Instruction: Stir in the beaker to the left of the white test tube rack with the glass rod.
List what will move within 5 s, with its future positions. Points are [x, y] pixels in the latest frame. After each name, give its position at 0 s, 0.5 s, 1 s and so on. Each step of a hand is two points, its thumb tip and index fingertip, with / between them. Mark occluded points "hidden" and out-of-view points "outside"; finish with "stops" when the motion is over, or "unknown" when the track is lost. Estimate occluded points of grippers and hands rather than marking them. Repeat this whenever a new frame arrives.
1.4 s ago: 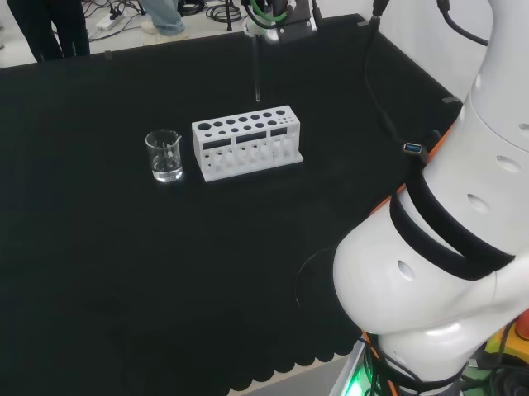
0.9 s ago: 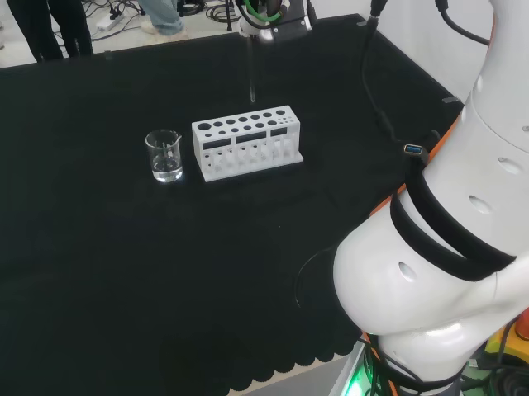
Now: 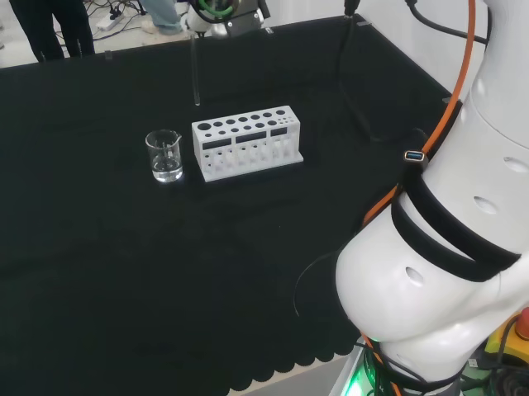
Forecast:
glass rod: [193, 52] [178, 63] [164, 74] [157, 83] [162, 92] [166, 100] [170, 109] [157, 116] [154, 111] [166, 109] [166, 110]
five-fingered robot hand: [197, 30]/[188, 28] [181, 41]/[172, 38] [166, 53]/[156, 48] [158, 63]/[149, 58] [164, 71]/[154, 66] [168, 80]/[158, 75] [172, 90]/[163, 84] [159, 98]/[149, 92] [155, 93]/[145, 88] [167, 90]/[157, 85] [167, 91]/[158, 86]

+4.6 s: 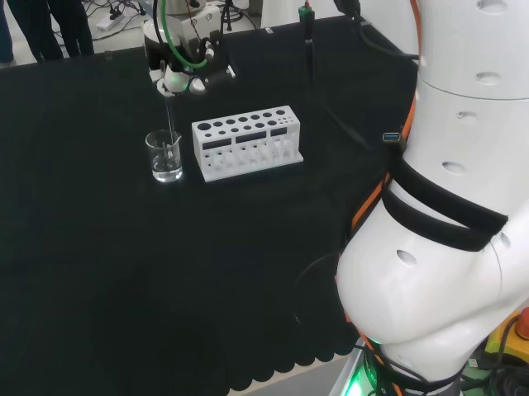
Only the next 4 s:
glass rod: [169, 109] [165, 111] [162, 112] [158, 114] [155, 112] [153, 110] [154, 108] [167, 106] [170, 111]
five-fingered robot hand: [170, 90]/[160, 85] [167, 91]/[157, 86] [163, 93]/[153, 88] [160, 94]/[150, 89] [157, 92]/[146, 88] [154, 91]/[143, 87] [155, 89]/[144, 85] [169, 86]/[160, 82] [172, 91]/[162, 86]

